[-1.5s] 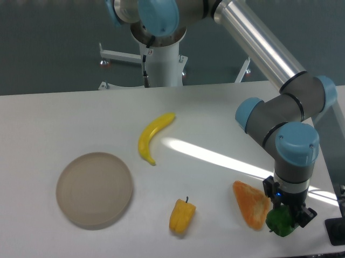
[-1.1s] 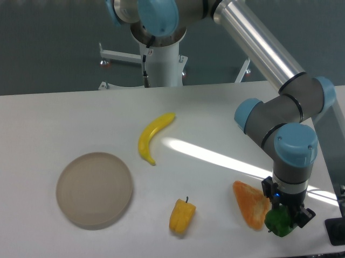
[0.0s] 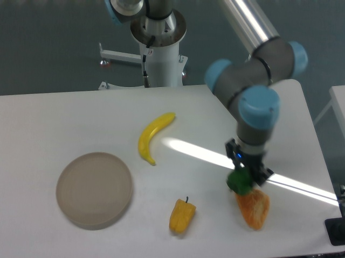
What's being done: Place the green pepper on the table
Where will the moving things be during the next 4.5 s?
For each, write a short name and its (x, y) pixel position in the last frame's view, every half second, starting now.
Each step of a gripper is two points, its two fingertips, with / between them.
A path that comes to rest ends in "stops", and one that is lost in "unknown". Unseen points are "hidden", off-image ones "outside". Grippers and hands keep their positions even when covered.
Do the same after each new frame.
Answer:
green pepper: (240, 181) (224, 170) (207, 160) (190, 149) (189, 150) (187, 150) (188, 151) stops
gripper: (249, 181)/(240, 173) (222, 152)/(214, 145) (203, 148)/(195, 142) (199, 149)/(190, 143) (196, 150)/(187, 144) (198, 151)/(185, 143) (202, 153)/(182, 140) (206, 153)/(183, 138) (232, 148)/(208, 132) (261, 149)/(238, 132)

